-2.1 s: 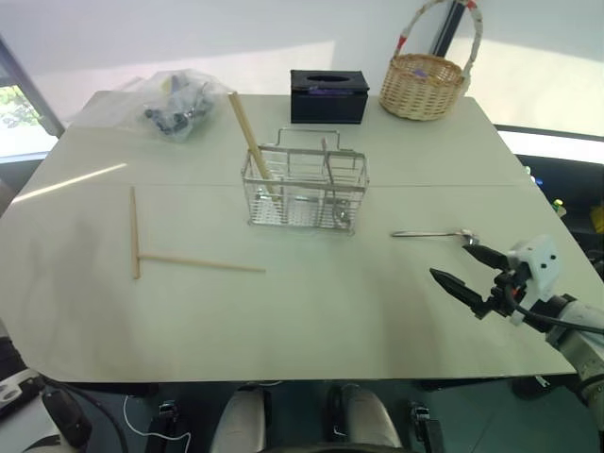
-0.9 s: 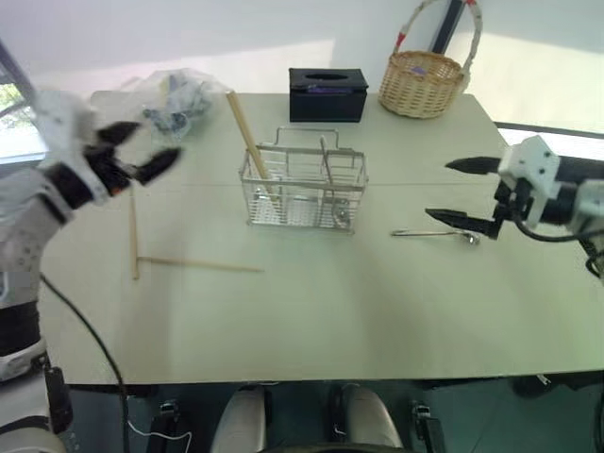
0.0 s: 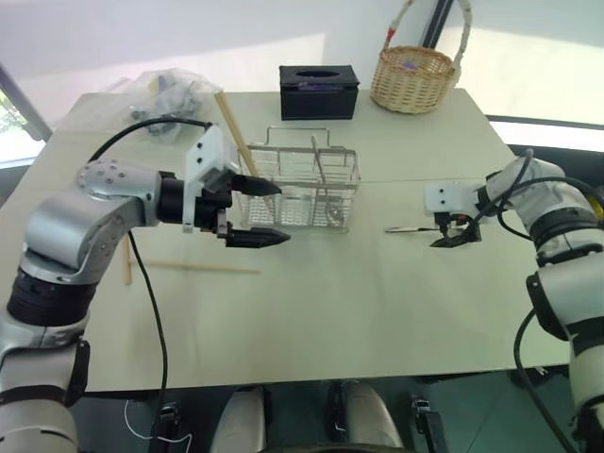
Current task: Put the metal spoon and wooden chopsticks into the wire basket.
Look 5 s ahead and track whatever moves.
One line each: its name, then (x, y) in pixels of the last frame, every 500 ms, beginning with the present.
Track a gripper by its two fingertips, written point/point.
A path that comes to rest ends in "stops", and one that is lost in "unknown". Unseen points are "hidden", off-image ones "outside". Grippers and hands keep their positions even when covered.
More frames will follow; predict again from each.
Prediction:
metal spoon: (432, 231) (432, 231) (428, 197) (427, 135) (392, 150) (357, 165) (329, 177) stops
wooden chopstick: (126, 238) (126, 238) (126, 238) (126, 238) (127, 237) (128, 236) (128, 236) (128, 236) (133, 232) (133, 232) (119, 218)
left gripper: (282, 191)/(292, 237) (277, 189)/(288, 235) (270, 168)/(284, 213) (260, 147)/(277, 192) (255, 140)/(276, 184) (251, 133)/(274, 176) (229, 131)/(251, 168) (134, 148)/(145, 156) (118, 182)/(135, 195) (127, 208)/(143, 216) (114, 204)/(121, 206)
right gripper: (433, 210)/(429, 245) (439, 224)/(437, 233) (431, 194)/(430, 199) (427, 134)/(427, 138) (405, 131)/(393, 141) (383, 129)/(360, 144) (367, 131)/(337, 154) (374, 152)/(359, 192) (365, 161)/(351, 203) (362, 188)/(349, 230) (370, 186)/(355, 227)

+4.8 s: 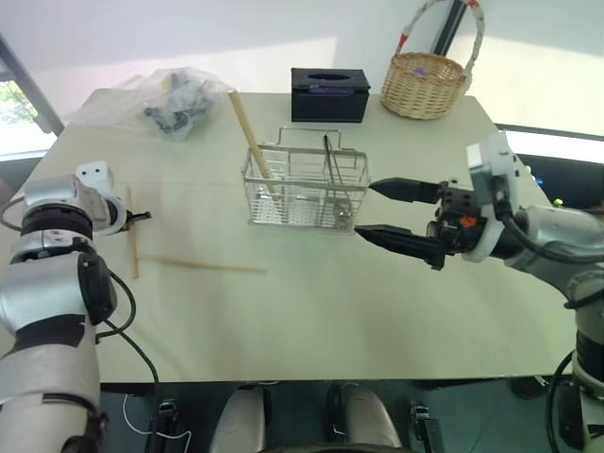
wooden chopstick: (133, 232) (99, 196) (180, 60) (254, 65) (281, 105) (270, 135) (269, 141) stops
wooden chopstick: (201, 263) (198, 263) (205, 263) (207, 262) (207, 262) (207, 262) (207, 262) (207, 262) (205, 265) (203, 268) (162, 241)
left gripper: (128, 218)/(135, 220) (92, 182)/(99, 185) (167, 30)/(175, 36) (248, 29)/(256, 31) (275, 68)/(292, 70) (213, 45)/(253, 37) (141, 124)/(177, 120) (152, 217)/(160, 236) (160, 241)/(161, 257) (162, 250)/(162, 256) (117, 215)/(116, 221)
right gripper: (368, 186)/(354, 228) (372, 185)/(357, 226) (377, 180)/(361, 220) (385, 185)/(365, 221) (388, 181)/(367, 216) (381, 175)/(360, 211) (364, 178)/(346, 215) (357, 185)/(340, 221) (358, 185)/(339, 221) (360, 185)/(340, 220) (367, 186)/(348, 222)

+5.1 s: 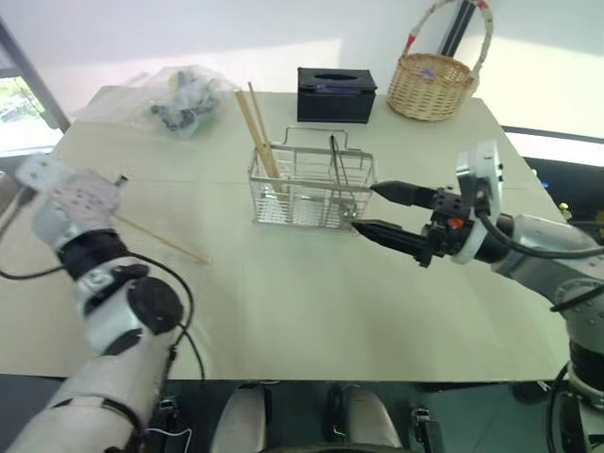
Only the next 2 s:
wooden chopstick: (152, 234) (155, 64) (228, 57) (276, 110) (260, 140)
left gripper: (106, 207)/(104, 212) outside outside (281, 13)/(294, 24) (250, 40)/(284, 70)
right gripper: (369, 187)/(350, 223) (375, 200)/(361, 242) (377, 194)/(361, 234) (379, 190)/(360, 228) (378, 190)/(360, 226)

